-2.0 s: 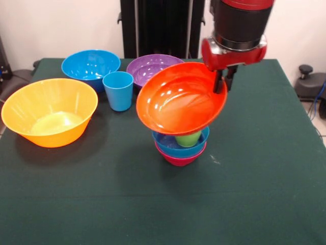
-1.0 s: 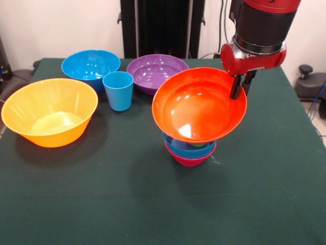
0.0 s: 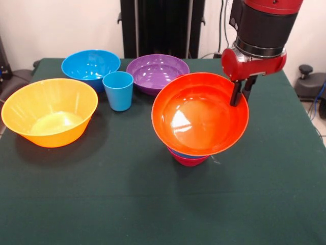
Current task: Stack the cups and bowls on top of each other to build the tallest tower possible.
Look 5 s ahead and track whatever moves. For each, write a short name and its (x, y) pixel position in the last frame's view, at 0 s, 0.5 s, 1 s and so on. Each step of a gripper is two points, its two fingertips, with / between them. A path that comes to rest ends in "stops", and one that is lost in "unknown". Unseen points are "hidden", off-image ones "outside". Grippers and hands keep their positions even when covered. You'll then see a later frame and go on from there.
orange bowl: (200, 114) (186, 73) (175, 37) (176, 57) (191, 79) (191, 84) (186, 84) (186, 82) (187, 81) (185, 81) (179, 83)
green cup: (197, 128) (195, 125) (193, 123) (193, 123) (191, 124) (190, 124) (188, 124) (185, 124) stops
gripper: (241, 104)/(241, 104) (232, 71)/(232, 71) (218, 26)/(218, 26) (217, 45)/(217, 45) (229, 70)/(229, 70) (229, 78)/(229, 78) (224, 77)/(224, 77) (224, 71)/(224, 71) (225, 66)/(225, 66) (224, 66)/(224, 66) (217, 68)/(217, 68)

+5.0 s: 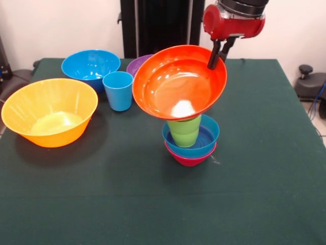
orange bowl: (179, 83) (176, 91) (173, 97) (174, 99) (183, 99) (192, 100) (193, 101) (190, 92) (180, 63) (178, 59) (173, 68)
green cup: (184, 124) (184, 124) (181, 125) (181, 124) (186, 123) (190, 122) (191, 122) (187, 123) (181, 125) stops
gripper: (217, 68)/(217, 68) (213, 75)/(213, 75) (209, 87)/(209, 87) (212, 90)/(212, 90) (222, 90)/(222, 90) (233, 92)/(233, 92) (232, 92)/(232, 92) (229, 83)/(229, 83) (221, 49)/(221, 49) (221, 43)/(221, 43) (213, 55)/(213, 55)

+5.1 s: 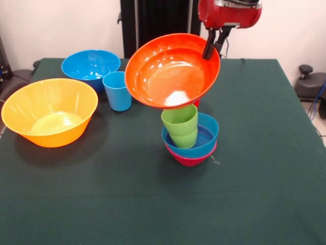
orange bowl: (172, 71) (177, 78) (185, 85) (178, 87) (167, 91) (158, 95) (157, 97) (159, 100) (160, 101) (166, 102) (171, 102)
gripper: (212, 57)/(212, 57) (214, 65)/(214, 65) (223, 72)/(223, 72) (219, 79)/(219, 79) (205, 81)/(205, 81) (194, 82)/(194, 82) (195, 85)/(195, 85) (196, 86)/(196, 86) (199, 87)/(199, 87) (205, 88)/(205, 88) (209, 88)/(209, 88)

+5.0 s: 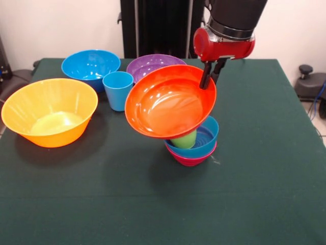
orange bowl: (171, 102) (171, 105) (175, 104) (188, 100) (191, 100) (189, 100) (189, 99) (195, 95) (194, 92) (186, 90) (181, 88)
green cup: (181, 126) (181, 126) (183, 126) (189, 124) (190, 123) (190, 122) (190, 122) stops
gripper: (209, 88)/(209, 88) (209, 90)/(209, 90) (211, 91)/(211, 91) (226, 89)/(226, 89) (229, 88)/(229, 88) (226, 88)/(226, 88) (225, 86)/(225, 86) (228, 80)/(228, 80) (227, 76)/(227, 76) (218, 75)/(218, 75) (214, 74)/(214, 74)

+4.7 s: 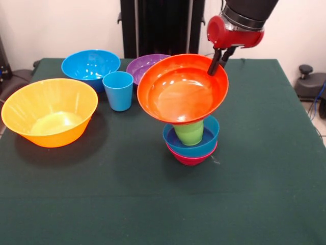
orange bowl: (183, 89) (179, 88) (140, 97) (113, 118) (106, 124) (108, 121) stops
green cup: (188, 122) (188, 122) (157, 122) (142, 132) (138, 137) (140, 134) stops
small translucent blue bowl: (191, 135) (191, 135) (167, 123) (153, 134) (150, 138) (151, 136) stops
pink bowl: (191, 145) (191, 145) (174, 134) (165, 142) stops
gripper: (216, 74)/(216, 74) (213, 74)/(213, 74) (215, 73)/(200, 73) (214, 73)/(199, 73) (224, 73)/(209, 73) (250, 62)/(235, 62) (208, 81)/(194, 83) (189, 81)/(174, 82) (189, 79)/(174, 81) (188, 79)/(173, 80) (187, 79)/(171, 80)

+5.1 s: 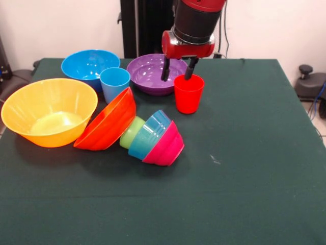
orange bowl: (108, 121) (108, 121) (108, 121) (108, 121) (108, 121) (108, 121) (108, 121) (108, 121) (106, 124) (100, 135) (96, 142)
green cup: (140, 134) (140, 134) (140, 134) (140, 134) (140, 134) (140, 134) (140, 134) (140, 134) (140, 138) (140, 150) (140, 158)
small translucent blue bowl: (151, 136) (151, 136) (151, 136) (151, 136) (151, 136) (151, 136) (151, 136) (151, 136) (152, 138) (153, 143) (153, 148)
gripper: (186, 79)/(170, 80) (174, 86)/(157, 87) (159, 91)/(142, 92) (171, 91)/(154, 93) (191, 92)/(175, 95) (195, 96)/(178, 99) (198, 101)/(181, 104) (194, 105)/(179, 109) (180, 106)/(163, 109) (173, 106)/(156, 109) (176, 106)/(158, 109)

